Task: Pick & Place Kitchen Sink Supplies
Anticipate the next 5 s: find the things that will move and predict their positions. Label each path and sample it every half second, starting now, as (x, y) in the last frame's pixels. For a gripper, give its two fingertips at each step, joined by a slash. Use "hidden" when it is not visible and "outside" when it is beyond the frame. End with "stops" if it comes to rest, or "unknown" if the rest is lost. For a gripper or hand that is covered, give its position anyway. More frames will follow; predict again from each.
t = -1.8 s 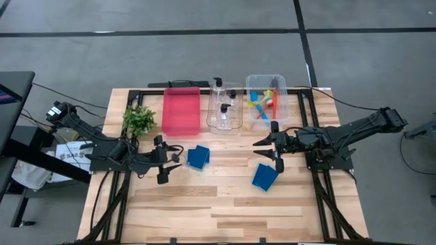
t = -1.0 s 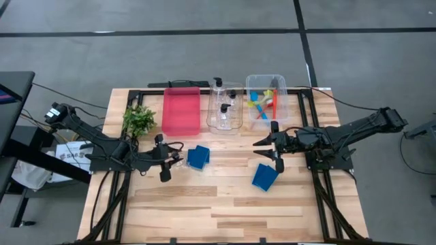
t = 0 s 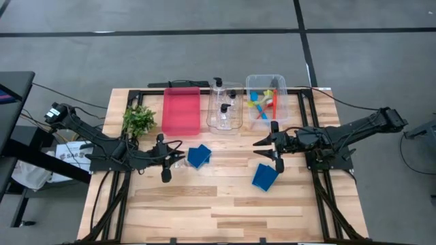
clear pump bottle: (178, 161) (178, 161) (178, 162) (178, 163) (179, 163) (179, 163) (180, 162) (182, 158) (187, 141) (192, 124) (206, 110)
robot's left gripper: (184, 153)/(185, 156) (185, 153)/(186, 156) (186, 154)/(186, 163) (187, 154)/(187, 167) (188, 156)/(189, 167) (188, 157)/(189, 165) (188, 158)/(189, 163) (191, 154)/(192, 158) (195, 142)/(196, 147) (196, 108)/(199, 112) (209, 90)/(212, 94)

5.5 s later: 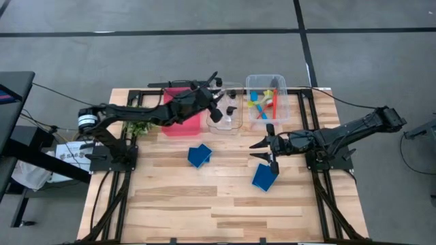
robot's left gripper: (220, 92)/(223, 95) (223, 95)/(226, 99) (223, 94)/(225, 98) (224, 102)/(226, 106) (220, 148)/(219, 153) (209, 164)/(209, 168) (201, 166)/(201, 174) (198, 164)/(198, 173) (195, 160)/(196, 168) (194, 159)/(195, 167) (192, 160)/(193, 162)

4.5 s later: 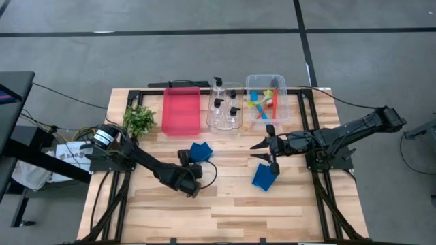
blue sponge: (202, 154) (198, 152) (199, 152) (201, 145) (203, 138) (185, 112) (179, 106) (187, 117) (189, 121) stops
robot's left gripper: (194, 159)/(195, 167) (192, 160)/(193, 162) (193, 163)/(193, 163) (200, 165)/(200, 165) (198, 154)/(198, 154) (180, 123)/(180, 123) (177, 119)/(177, 119) (181, 118)/(183, 119) (187, 125)/(190, 128) (205, 150)/(205, 155) (208, 155)/(208, 161)

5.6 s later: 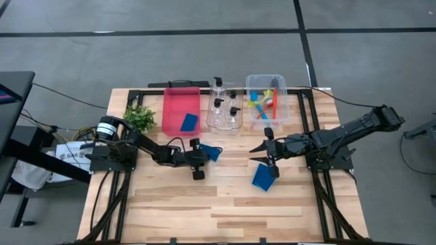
blue sponge: (210, 152) (200, 133) (190, 114) (180, 98) (182, 103) (188, 114) stops
blue sponge: (267, 178) (267, 178) (267, 178) (267, 178) (267, 178) (267, 178) (267, 178) (267, 178) (267, 178) (263, 177) (254, 180)
blue sponge: (262, 176) (262, 176) (262, 176) (262, 176) (262, 176) (262, 176) (262, 176) (262, 176) (261, 175) (258, 174) (254, 173)
robot's left gripper: (208, 159)/(208, 160) (213, 157)/(213, 158) (193, 116)/(193, 117) (184, 102)/(184, 102) (182, 104)/(184, 106) (186, 109)/(191, 113) (200, 140)/(202, 145) (203, 155)/(203, 160) stops
robot's right gripper: (250, 159)/(249, 153) (250, 159)/(249, 153) (250, 159)/(249, 153) (250, 159)/(249, 153) (250, 159)/(249, 153) (251, 161)/(251, 155) (269, 170)/(268, 164) (271, 175)/(269, 169) (271, 184)/(269, 179) (263, 182)/(262, 177) (259, 182)/(259, 182)

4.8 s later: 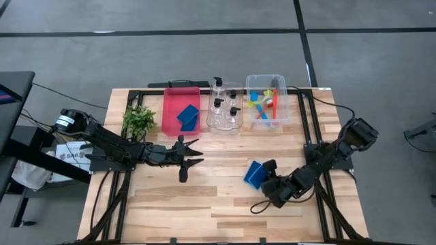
blue sponge: (260, 177) (245, 185) (224, 195) (217, 187) (210, 179) (203, 171) (194, 146) (186, 120) (179, 102) (176, 110) (173, 119)
robot's left gripper: (203, 155)/(203, 160) (203, 155)/(203, 160) (203, 170)/(202, 175) (206, 172)/(203, 180) (205, 175)/(202, 183) (206, 168)/(206, 169) (183, 111)/(184, 111) (176, 96)/(178, 98) (179, 98)/(181, 100) (182, 102)/(186, 107) (188, 111)/(192, 117)
robot's right gripper: (261, 181)/(261, 181) (251, 186)/(251, 186) (233, 195)/(233, 195) (218, 185)/(218, 185) (212, 175)/(212, 175) (212, 174)/(212, 174) (224, 175)/(221, 165) (235, 179)/(233, 168) (242, 179)/(240, 169) (249, 180)/(247, 168) (256, 178)/(253, 167)

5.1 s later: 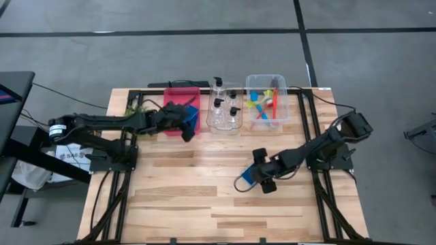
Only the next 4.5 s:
blue sponge: (253, 174) (252, 174) (251, 174) (251, 174) (248, 174) (241, 176) (235, 191) (228, 185) (221, 180) (221, 179)
robot's left gripper: (190, 115)/(194, 120) (202, 131)/(204, 138) (203, 139)/(205, 146) (209, 139)/(211, 146) (210, 139)/(212, 146) (210, 139)/(212, 146) (216, 164)/(213, 172) (218, 173)/(214, 182) (222, 173)/(218, 183) (221, 172)/(221, 173)
robot's right gripper: (256, 178)/(253, 167) (254, 176)/(254, 175) (253, 178)/(252, 177) (255, 185)/(252, 176) (252, 181)/(251, 176) (242, 176)/(242, 176) (242, 194)/(242, 194) (230, 190)/(230, 190) (226, 180)/(226, 180) (227, 183)/(225, 179)

